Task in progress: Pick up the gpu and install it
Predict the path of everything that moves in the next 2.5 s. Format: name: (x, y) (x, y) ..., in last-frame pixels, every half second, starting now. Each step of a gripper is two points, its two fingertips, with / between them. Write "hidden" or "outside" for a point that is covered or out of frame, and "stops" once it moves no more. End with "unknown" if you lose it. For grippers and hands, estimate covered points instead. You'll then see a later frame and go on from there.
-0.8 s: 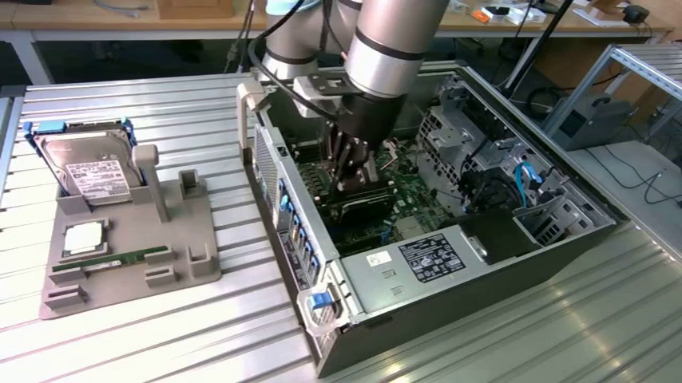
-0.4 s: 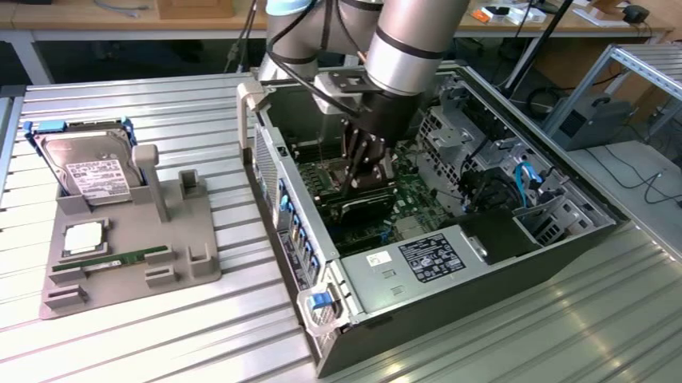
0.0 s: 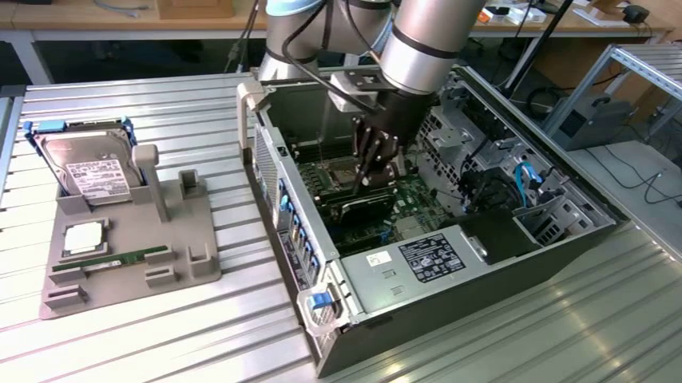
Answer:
gripper: (362, 190)/(363, 190) (375, 187)/(375, 187) (377, 186)/(377, 187) (385, 185)/(385, 185) (410, 179)/(410, 180) (411, 179)/(411, 179)

